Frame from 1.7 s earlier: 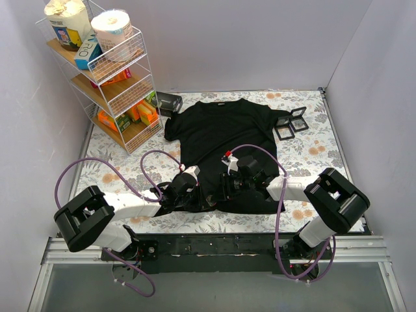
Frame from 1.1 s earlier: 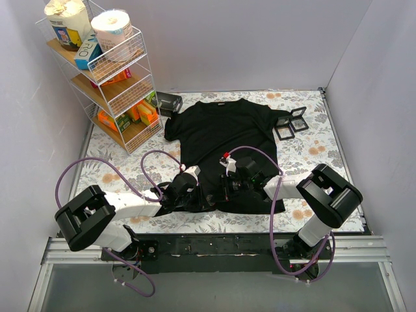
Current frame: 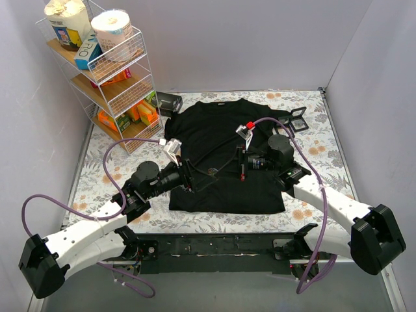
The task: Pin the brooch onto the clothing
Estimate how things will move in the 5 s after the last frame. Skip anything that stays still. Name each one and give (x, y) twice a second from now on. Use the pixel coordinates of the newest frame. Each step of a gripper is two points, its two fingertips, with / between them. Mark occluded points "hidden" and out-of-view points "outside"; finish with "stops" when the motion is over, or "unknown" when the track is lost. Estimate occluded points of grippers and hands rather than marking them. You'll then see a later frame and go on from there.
round brooch: (213, 173) (214, 172) (215, 170) hidden hidden hidden hidden hidden (226, 167) (223, 164) (222, 169)
robot's left gripper: (210, 174)/(216, 177) (215, 176)/(215, 176) (215, 173)/(215, 173) (218, 173)/(219, 173) (215, 166)/(216, 167) (218, 168)/(219, 169) (218, 172)/(219, 172) (216, 170)/(225, 181) (218, 166)/(234, 185) (209, 152)/(218, 164) (215, 166)/(216, 174)
robot's right gripper: (215, 175)/(215, 175) (216, 174)/(216, 174) (218, 173)/(220, 170) (222, 161)/(227, 162) (222, 158)/(227, 162) (219, 160)/(224, 165) (216, 166)/(220, 171) (216, 167)/(216, 167) (221, 169)/(221, 169) (222, 162)/(222, 162) (220, 167)/(220, 167)

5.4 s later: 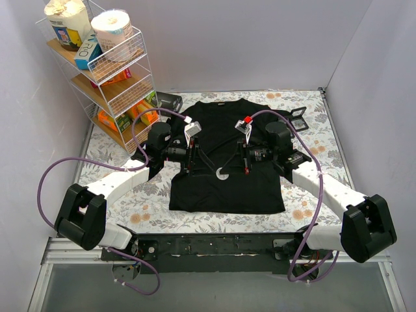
round brooch: (222, 174) (222, 174) (221, 175) (220, 174) (220, 172) (219, 170) (218, 173) (217, 176) (218, 178) (218, 179) (218, 181)
robot's left gripper: (215, 167)/(216, 173) (217, 175)/(217, 175) (217, 177)/(217, 177) (217, 171)/(217, 171) (217, 169)/(217, 169) (217, 170)/(217, 170) (216, 173)/(216, 173) (216, 176)/(216, 176) (218, 178)/(218, 178) stops
robot's right gripper: (220, 171)/(220, 171) (217, 174)/(217, 174) (216, 175)/(217, 171) (219, 175)/(221, 171) (220, 172)/(221, 171) (220, 172)/(221, 172) (219, 175)/(219, 175) (219, 178)/(219, 177) (220, 180)/(220, 180) stops

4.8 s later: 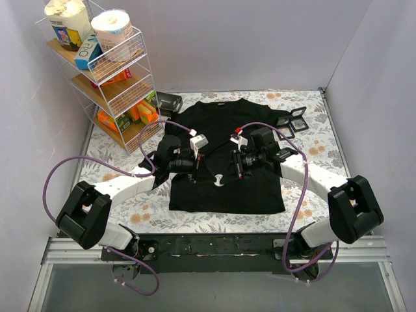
round brooch: (218, 180) (217, 184) (218, 182) (219, 174) (213, 163) (207, 151) hidden hidden hidden (192, 127) (192, 127)
robot's left gripper: (219, 180)/(219, 180) (216, 184)/(216, 184) (217, 180)/(217, 180) (219, 176)/(219, 176) (219, 176)/(219, 176) (205, 154)/(205, 154) (203, 146)/(203, 146) (200, 142)/(200, 142) (218, 127)/(218, 127) (195, 130)/(195, 130) (191, 127)/(191, 127)
robot's right gripper: (220, 182)/(221, 182) (217, 186)/(218, 186) (219, 181)/(220, 181) (220, 173)/(223, 173) (221, 164)/(225, 162) (231, 153)/(237, 152) (234, 144)/(240, 144) (231, 152)/(237, 151) (248, 140)/(255, 140) (228, 140)/(235, 139) (219, 154)/(227, 152)

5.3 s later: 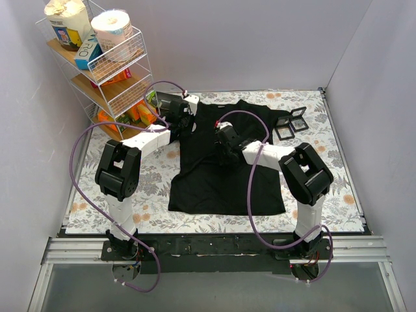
round brooch: (192, 127) (206, 123) (218, 120) (223, 123) (227, 125) (231, 133) (235, 140) (236, 138) (237, 138) stops
robot's left gripper: (191, 127)/(191, 127) (198, 124)/(198, 124) (217, 121)/(217, 121) (224, 122)/(224, 122) (225, 125)/(225, 125) (228, 133)/(228, 133) (234, 139)/(234, 139) (235, 138)/(235, 138) (235, 137)/(235, 137) stops
robot's right gripper: (221, 161)/(229, 159) (226, 154)/(235, 152) (242, 134)/(250, 132) (241, 137)/(249, 135) (244, 136)/(244, 136) (244, 136)/(244, 136) (243, 133)/(244, 133) (242, 139)/(248, 139) (246, 139)/(249, 139) (247, 139)/(247, 139) (242, 135)/(242, 135)

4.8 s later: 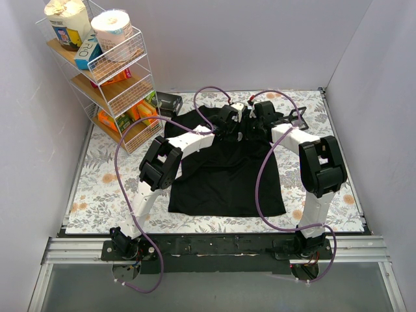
round brooch: (239, 136) (239, 136) (239, 138) (238, 138) (236, 137) (231, 137) (230, 143) (231, 146) stops
robot's left gripper: (238, 136)/(238, 136) (239, 136)/(239, 136) (238, 137)/(238, 137) (236, 137)/(236, 137) (235, 137)/(235, 137) (231, 135)/(231, 135) (230, 144)/(230, 144) (230, 147)/(230, 147) stops
robot's right gripper: (244, 135)/(244, 135) (240, 135)/(240, 135) (240, 141)/(240, 141) (241, 142)/(241, 142) (241, 142)/(241, 142) (245, 141)/(254, 141) (242, 144)/(251, 143) (236, 146)/(243, 145) (233, 145)/(239, 144) stops

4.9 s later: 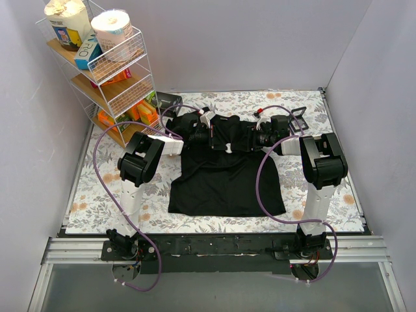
round brooch: (229, 148) (229, 148) (228, 148) (228, 148) (228, 148) (228, 148) (228, 148) (225, 151) (224, 153) stops
robot's left gripper: (228, 148)/(228, 148) (228, 148)/(228, 148) (228, 148)/(228, 148) (228, 148)/(228, 148) (228, 148)/(228, 148) (228, 148)/(228, 148) (228, 148)/(228, 148) (225, 153)/(225, 153) (223, 153)/(223, 153) stops
robot's right gripper: (234, 147)/(240, 146) (233, 148)/(237, 147) (232, 148)/(235, 147) (231, 148)/(234, 147) (230, 148)/(233, 147) (230, 147)/(233, 147) (228, 147)/(231, 147) (227, 149)/(232, 148) (228, 149)/(232, 149) (230, 148)/(232, 148) (233, 148)/(235, 148)

